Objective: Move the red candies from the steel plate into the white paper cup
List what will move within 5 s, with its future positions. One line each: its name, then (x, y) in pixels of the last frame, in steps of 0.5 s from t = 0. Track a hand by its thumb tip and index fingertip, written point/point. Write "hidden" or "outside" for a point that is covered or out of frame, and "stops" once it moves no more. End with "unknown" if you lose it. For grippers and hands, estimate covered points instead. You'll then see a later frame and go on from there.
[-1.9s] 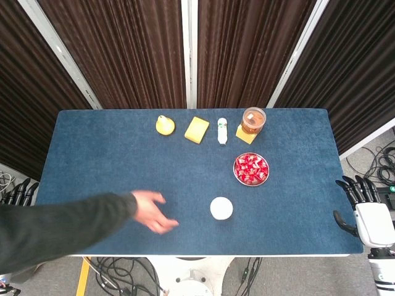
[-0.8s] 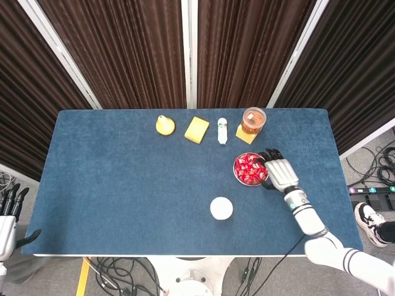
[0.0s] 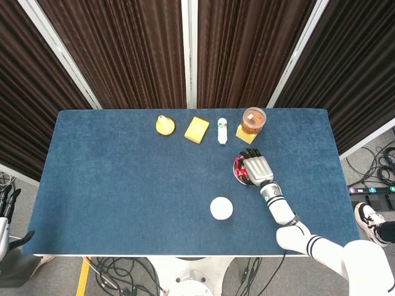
red wrapped candy: (243, 174) (244, 173) (233, 193) (220, 207) (218, 210) stops
red wrapped candy: hidden hidden hidden (250, 179) (250, 179) (250, 180) (250, 181) (251, 179) (233, 189) (223, 203) (218, 211)
right robot hand: (243, 176)/(239, 162) (244, 175)/(241, 162) (235, 196)/(229, 187) (227, 207)/(217, 195) (250, 189)/(242, 175) (257, 184)/(250, 173) (254, 183)/(250, 175) (253, 181)/(250, 174) (236, 192)/(230, 185) (229, 201)/(218, 188) (239, 194)/(228, 179)

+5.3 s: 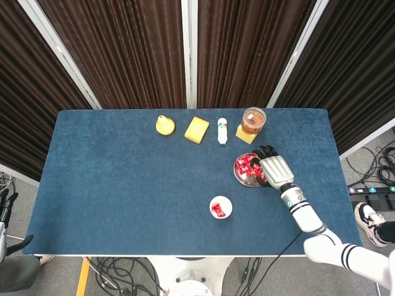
red wrapped candy: (251, 173) (251, 173) (251, 173) (245, 175) (230, 187) (217, 206) stops
right robot hand: (256, 178)/(251, 165) (257, 178)/(252, 166) (254, 177)/(250, 167) (247, 178)/(243, 170) (232, 191)/(227, 183) (224, 206)/(215, 196) (237, 186)/(227, 173) (248, 173)/(243, 162) (247, 174)/(243, 164) (246, 174)/(243, 167) (240, 176)/(236, 169)

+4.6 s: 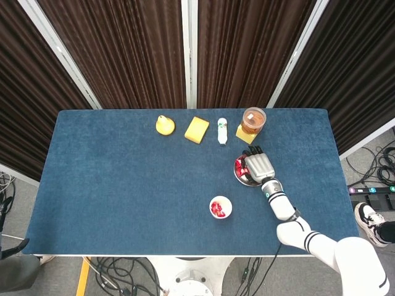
red wrapped candy: (243, 171) (235, 174) (226, 193) (221, 206) stops
red wrapped candy: hidden hidden hidden (247, 161) (247, 161) (246, 162) (243, 163) (241, 166) (232, 174) (225, 187) (219, 202)
right robot hand: (246, 174)/(243, 167) (238, 177)/(235, 170) (229, 195)/(223, 188) (226, 199)/(219, 191) (238, 179)/(232, 171) (249, 166)/(244, 157) (247, 168)/(243, 160) (244, 171)/(239, 162) (236, 178)/(231, 169) (228, 191)/(222, 183) (224, 206)/(214, 197)

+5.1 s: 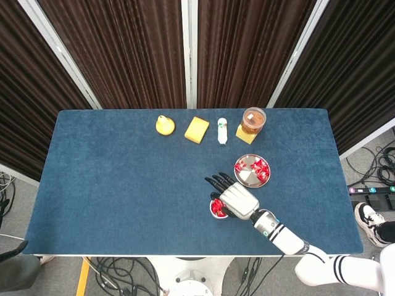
red wrapped candy: (240, 166) (240, 166) (240, 166) (239, 167) (239, 169) (229, 180) (220, 199) (218, 208) stops
right robot hand: (223, 208)/(213, 199) (243, 179)/(235, 166) (244, 174)/(239, 162) (243, 172)/(239, 162) (243, 172)/(240, 164) (233, 182)/(229, 175) (225, 202)/(218, 194) (230, 199)/(221, 191) (249, 184)/(243, 172) (269, 178)/(264, 162) (267, 178)/(262, 163)

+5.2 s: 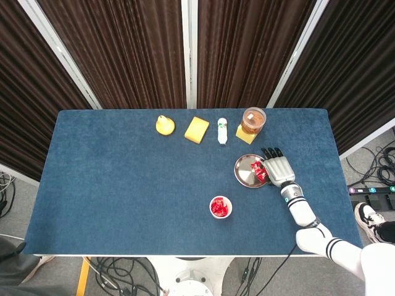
red wrapped candy: (262, 176) (259, 174) (259, 171) (233, 191) (221, 207) stops
right robot hand: (267, 178)/(262, 163) (263, 177)/(258, 165) (262, 175)/(258, 166) (235, 194)/(229, 188) (226, 208)/(218, 201) (237, 194)/(226, 181) (263, 175)/(258, 159) (259, 172)/(254, 158) (257, 172)/(252, 160) (255, 172)/(251, 163) (251, 171)/(248, 164)

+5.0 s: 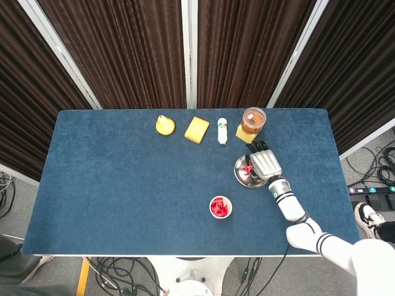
red wrapped candy: (248, 168) (224, 194) (221, 204) stops
red wrapped candy: hidden (262, 165) (262, 165) (262, 165) (262, 165) (262, 165) (260, 165) (260, 166) (257, 168) (254, 167) (236, 184)
right robot hand: (251, 171)/(248, 164) (228, 197)/(221, 190) (227, 208)/(220, 201) (230, 202)/(219, 192) (255, 180)/(248, 168) (270, 170)/(267, 158) (264, 171)/(261, 161) (264, 171)/(261, 162) (262, 171)/(259, 163) (258, 170)/(256, 162) (240, 187)/(235, 179)

